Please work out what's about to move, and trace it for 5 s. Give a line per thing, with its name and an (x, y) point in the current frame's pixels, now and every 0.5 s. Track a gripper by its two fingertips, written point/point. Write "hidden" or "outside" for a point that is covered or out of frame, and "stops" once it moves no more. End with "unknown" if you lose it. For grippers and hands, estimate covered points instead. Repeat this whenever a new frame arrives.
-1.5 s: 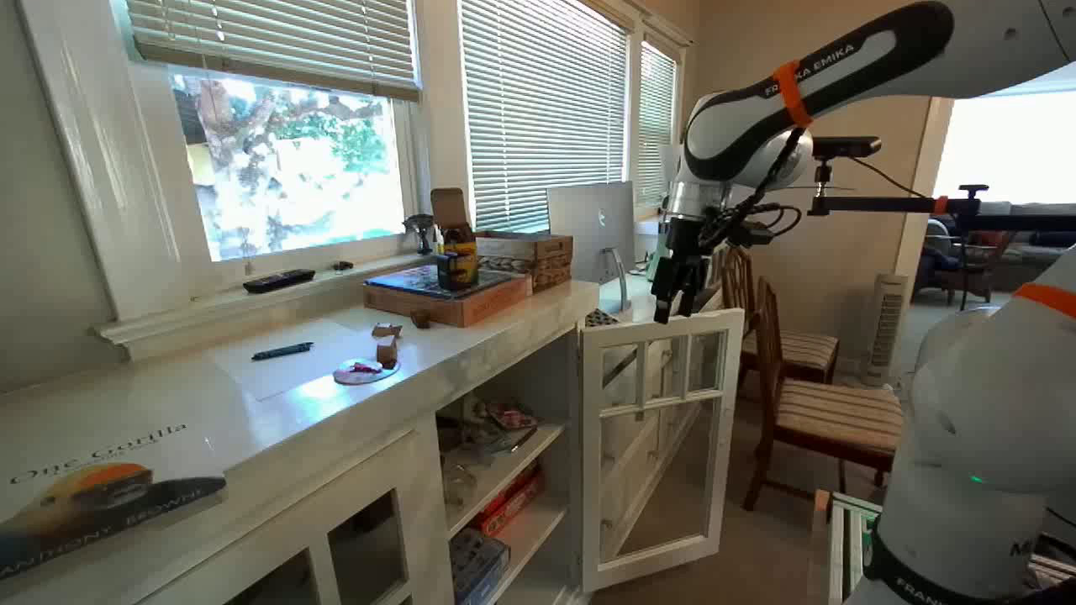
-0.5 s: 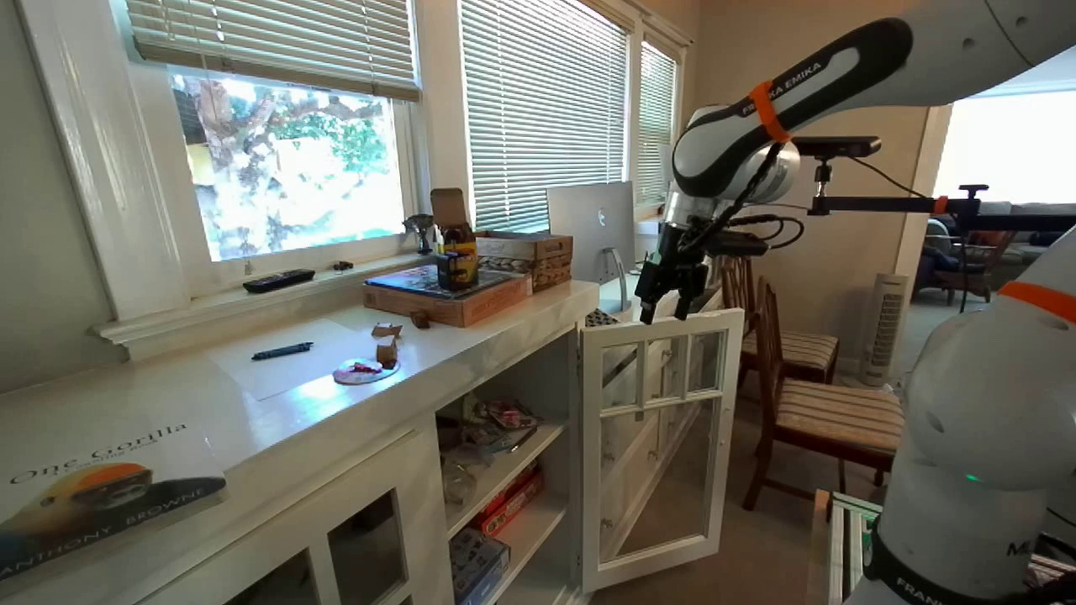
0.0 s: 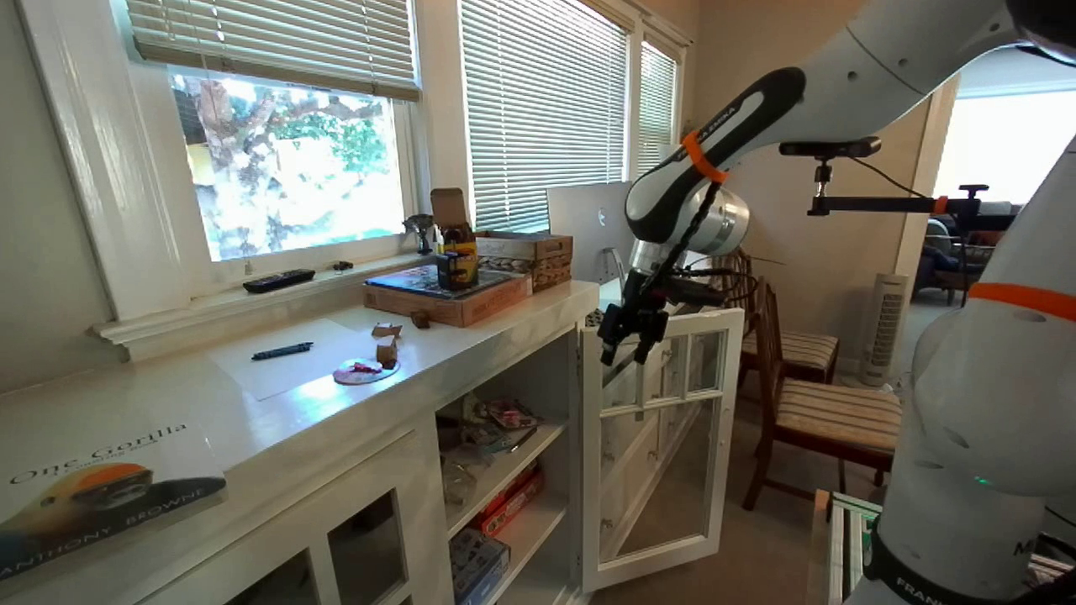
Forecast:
gripper: (639, 362)/(609, 364) (626, 385)/(598, 390) (626, 384)/(598, 389) (613, 390)/(591, 401) (589, 401)/(572, 422) (566, 412)/(541, 419) (568, 445)/(544, 443) (564, 453)/(541, 448) (567, 449)/(538, 443) (550, 462)/(518, 455) (538, 473)/(506, 466)

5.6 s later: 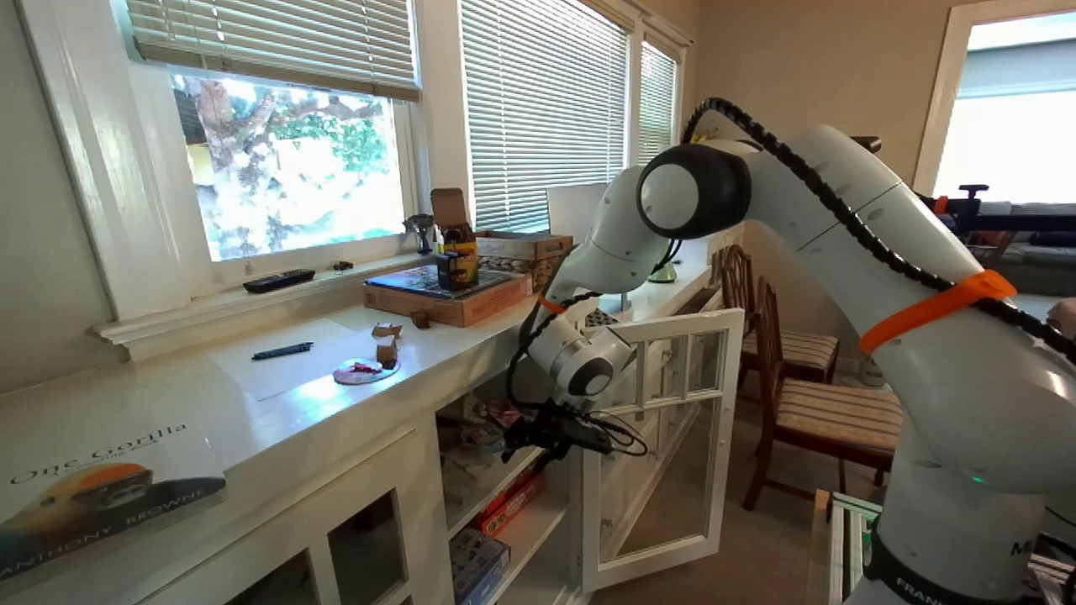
gripper: (536, 470)/(505, 463) (520, 469)/(492, 461) (511, 482)/(486, 475) (506, 491)/(483, 488) (497, 491)/(476, 493) (490, 490)/(470, 496) (483, 487)/(462, 494) (476, 488)/(459, 495) (469, 490)/(465, 492) (469, 489)/(468, 490) (477, 486)/(476, 486)

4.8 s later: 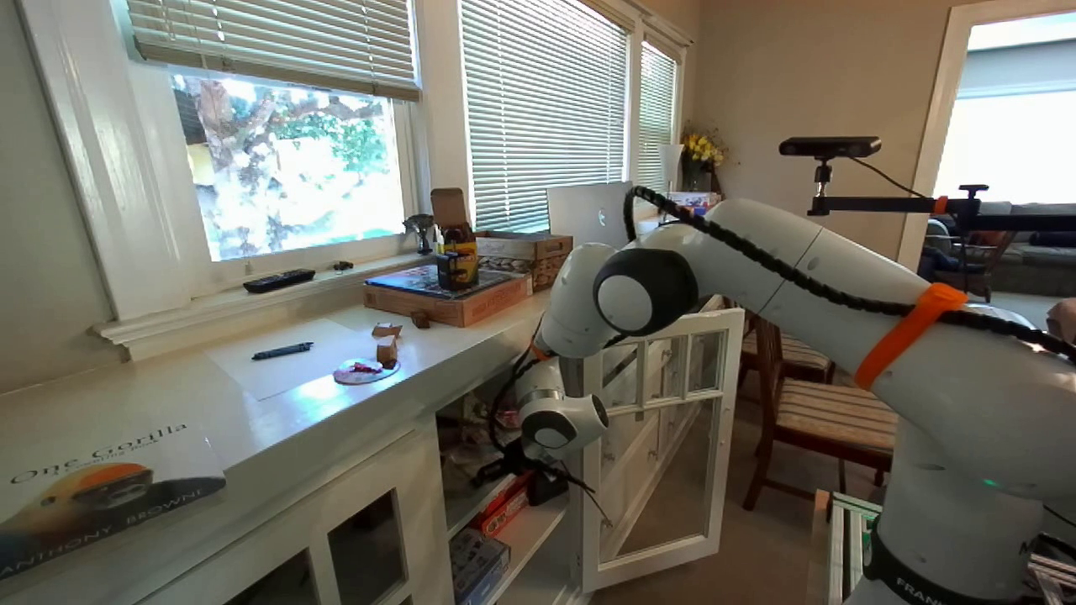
clear plastic zip bag: (461, 462) (461, 462) (461, 462) (461, 462) (461, 464) (461, 465) (462, 467) (467, 473) (478, 478) (485, 480) (504, 479)
gripper: (474, 487)/(472, 487) (483, 483)/(480, 484) (499, 469)/(481, 474) (507, 463)/(481, 471) (496, 461)/(472, 470) (479, 462)/(469, 468) (472, 470)/(472, 470) (480, 467)/(480, 467) (496, 468)/(496, 468) (504, 460)/(503, 460) (512, 456)/(512, 456)

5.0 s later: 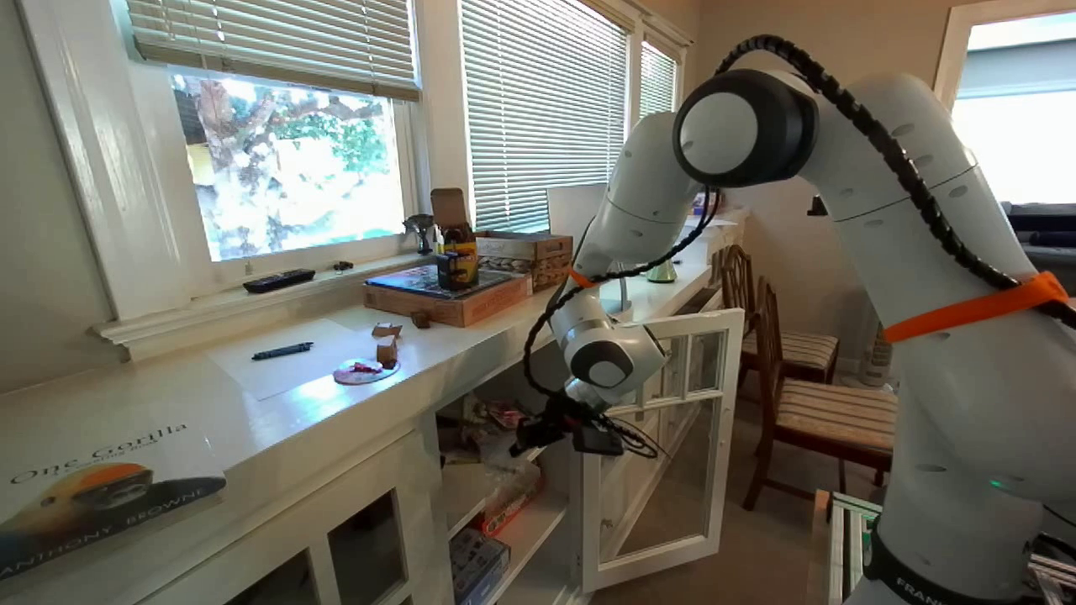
clear plastic zip bag: (504, 479) (530, 481) (536, 481) (534, 463) (523, 424) (511, 384) (505, 346) (485, 315) (460, 304) (440, 308) (421, 312)
gripper: (512, 456)/(512, 456) (527, 463)/(526, 463) (535, 461)/(535, 461) (540, 445)/(540, 445) (525, 401)/(525, 402) (513, 362)/(513, 362) (504, 326)/(504, 327) (488, 291)/(488, 291) (471, 274)/(471, 274) (447, 269)/(447, 269) (425, 292)/(425, 292)

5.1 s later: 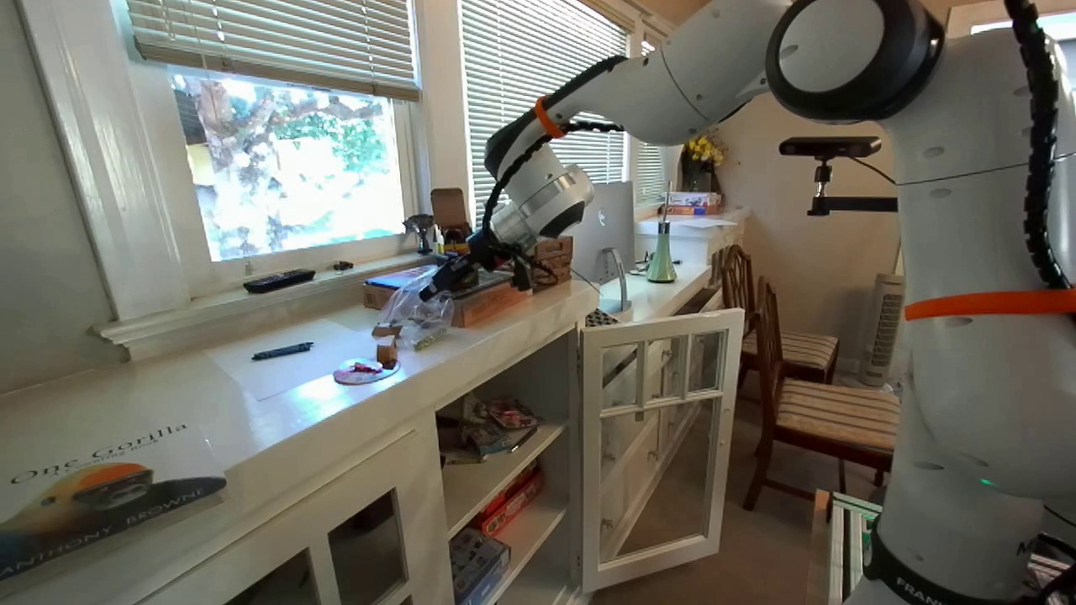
gripper: (422, 300)/(422, 300) (411, 308)/(408, 309) (425, 299)/(413, 301) (454, 302)/(435, 304) (458, 307)/(435, 304) (459, 320)/(432, 317) (455, 329)/(428, 326) (437, 333)/(419, 331) (422, 332)/(421, 332) (422, 320)/(422, 320) (428, 299)/(428, 299)

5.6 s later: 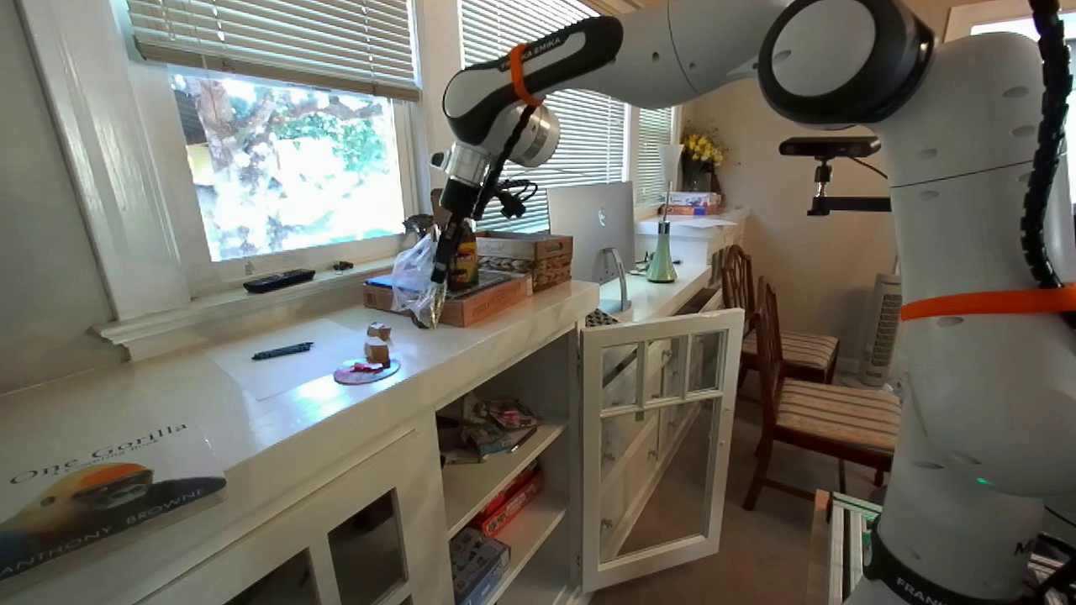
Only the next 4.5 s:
clear plastic zip bag: (420, 282) (425, 277) (422, 276) (413, 276) (403, 277) (403, 277) (392, 269) (368, 263) (356, 269) (343, 271)
gripper: (438, 283)/(438, 284) (447, 274)/(447, 274) (442, 274)/(442, 274) (433, 271)/(434, 271) (422, 271)/(422, 272) (422, 271)/(422, 271) (413, 253)/(413, 253) (385, 249)/(386, 250) (374, 246)/(375, 246) (352, 250)/(352, 250)

